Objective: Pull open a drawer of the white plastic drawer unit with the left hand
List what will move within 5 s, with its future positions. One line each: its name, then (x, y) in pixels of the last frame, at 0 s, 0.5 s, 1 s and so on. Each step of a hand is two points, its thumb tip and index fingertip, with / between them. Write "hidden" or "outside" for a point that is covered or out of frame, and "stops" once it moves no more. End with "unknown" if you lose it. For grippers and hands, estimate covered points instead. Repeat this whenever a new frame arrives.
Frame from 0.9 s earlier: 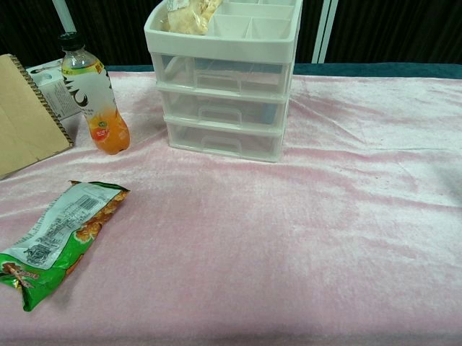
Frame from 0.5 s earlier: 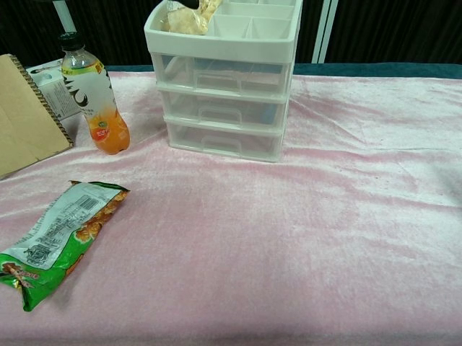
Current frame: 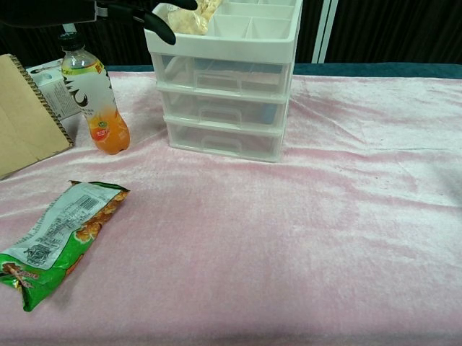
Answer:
clear plastic drawer: (224, 75) (224, 75) (224, 75) (224, 75) (224, 75) (224, 75) (226, 76) (226, 78) (224, 81) (221, 84) (217, 91)
black five-fingered robot hand: (141, 13)/(196, 6) (121, 56)/(180, 48) (121, 128)/(161, 86) (157, 124)/(193, 92) (190, 119)/(219, 90) (207, 118)/(233, 90) (216, 122)/(241, 92) (217, 126)/(243, 95) (210, 135)/(240, 101) (205, 143)/(239, 108) (194, 157)/(237, 118)

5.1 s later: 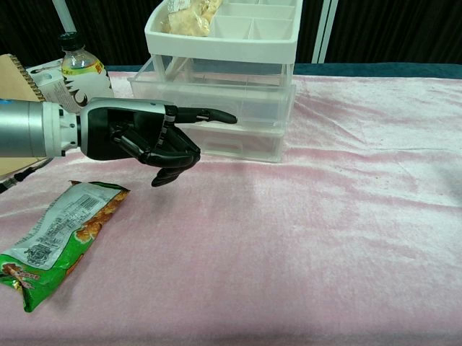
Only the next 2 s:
black five-fingered robot hand: (192, 160)/(236, 120) (178, 179)/(233, 136) (131, 187)/(196, 129) (21, 176)/(94, 90) outside

